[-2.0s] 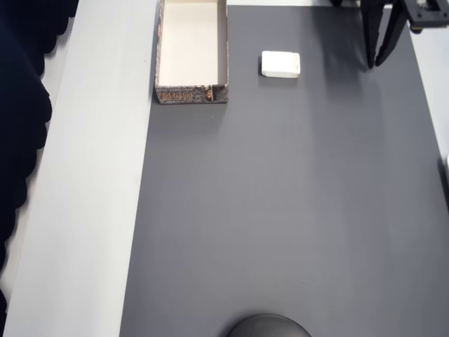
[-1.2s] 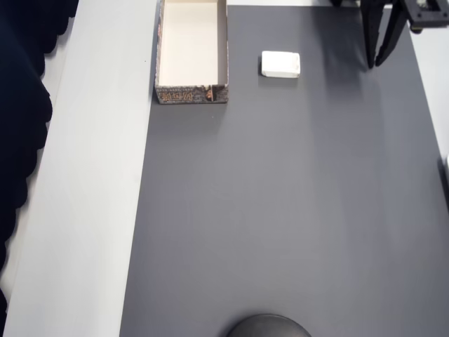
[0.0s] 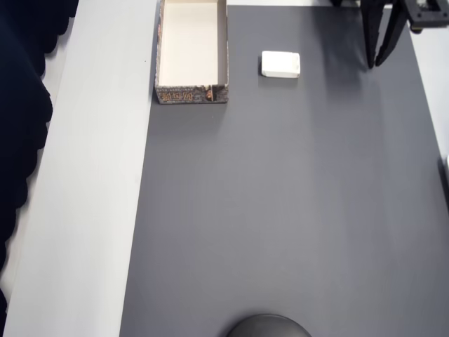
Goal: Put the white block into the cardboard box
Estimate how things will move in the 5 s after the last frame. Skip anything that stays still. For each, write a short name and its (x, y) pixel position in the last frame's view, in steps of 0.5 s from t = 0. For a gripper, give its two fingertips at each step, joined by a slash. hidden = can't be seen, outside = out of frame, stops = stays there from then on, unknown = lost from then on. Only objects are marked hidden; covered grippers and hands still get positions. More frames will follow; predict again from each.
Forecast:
black robot gripper: (371, 67)/(377, 65) (371, 67)/(377, 65) (361, 60)/(367, 58) (348, 47)/(355, 46) (325, 39)/(332, 39) (300, 38)/(307, 39) (290, 40)/(297, 41) (287, 42)/(293, 41) (287, 47)/(293, 42) stops

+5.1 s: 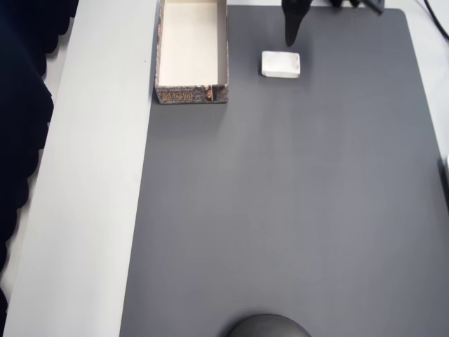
black robot gripper: (289, 46)/(292, 40) (286, 47)/(289, 40) (283, 48)/(286, 39) (281, 51)/(284, 39) (276, 60)/(282, 41) (278, 59)/(285, 38) (279, 64)/(286, 39) (280, 65)/(286, 40) (279, 68)/(285, 42) (277, 70)/(283, 45) (277, 73)/(282, 47)

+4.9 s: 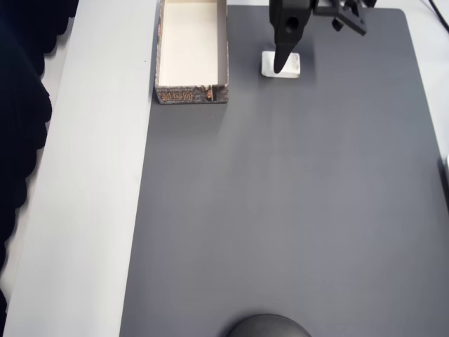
white block: (281, 64) (281, 64) (281, 64) (281, 64) (282, 68) (283, 68) (282, 61) (269, 29) (241, 11) (217, 7) (205, 18)
black robot gripper: (276, 72)/(282, 46) (278, 75)/(283, 49) (279, 77)/(285, 51) (279, 80)/(284, 55) (279, 81)/(283, 64) (280, 80)/(284, 63) (279, 72)/(283, 56) (265, 39)/(273, 23) (234, 16)/(246, 7) (209, 11)/(224, 0) (196, 22)/(213, 11)

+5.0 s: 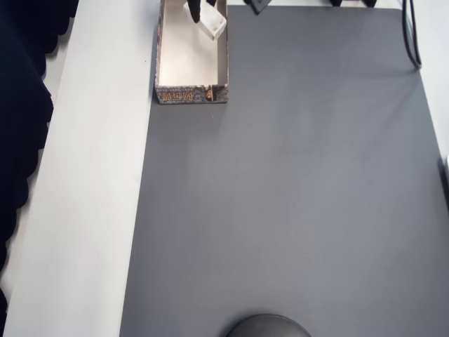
white block: (205, 18) (208, 23) (201, 24) (197, 28) (194, 39) (192, 46) (190, 51) (189, 51) (188, 54) stops
black robot gripper: (196, 22)/(213, 11) (196, 21)/(215, 20) (190, 20)/(210, 22) (187, 25)/(208, 30) (184, 36)/(205, 41) (183, 42)/(204, 47) (182, 48)/(202, 51) (177, 46)/(203, 50) (173, 45)/(203, 49) (169, 40)/(202, 46) (168, 20)/(203, 29)

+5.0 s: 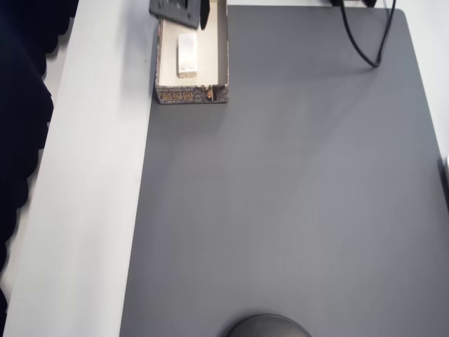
black robot gripper: (168, 20)/(203, 29) (187, 0)/(220, 4) outside outside (379, 9)/(386, 8) (379, 26)/(386, 24) (379, 43)/(386, 41) (377, 57)/(384, 55) (371, 66)/(377, 64) (366, 69)/(373, 67) (366, 69)/(372, 67)

